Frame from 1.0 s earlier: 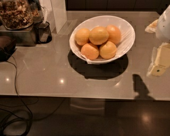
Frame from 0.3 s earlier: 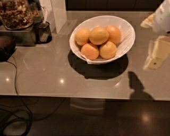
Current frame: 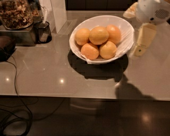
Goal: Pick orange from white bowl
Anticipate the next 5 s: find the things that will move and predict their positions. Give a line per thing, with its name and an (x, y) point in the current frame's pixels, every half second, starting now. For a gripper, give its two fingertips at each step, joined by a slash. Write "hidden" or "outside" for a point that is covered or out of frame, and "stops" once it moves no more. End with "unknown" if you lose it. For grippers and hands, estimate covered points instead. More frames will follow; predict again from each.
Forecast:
orange: (99, 36) (99, 36) (99, 36) (99, 36) (99, 36) (99, 36) (99, 36) (99, 36) (99, 36) (100, 34) (110, 35)
robot gripper: (132, 57)/(124, 15) (114, 48)/(105, 10) (112, 46)/(104, 8) (105, 44)/(98, 10) (103, 46)/(97, 16) (103, 50)/(99, 23) (100, 49)/(99, 27) (99, 46)/(99, 29) (99, 46)/(99, 29) (100, 45)/(101, 27) (109, 46)/(110, 26)

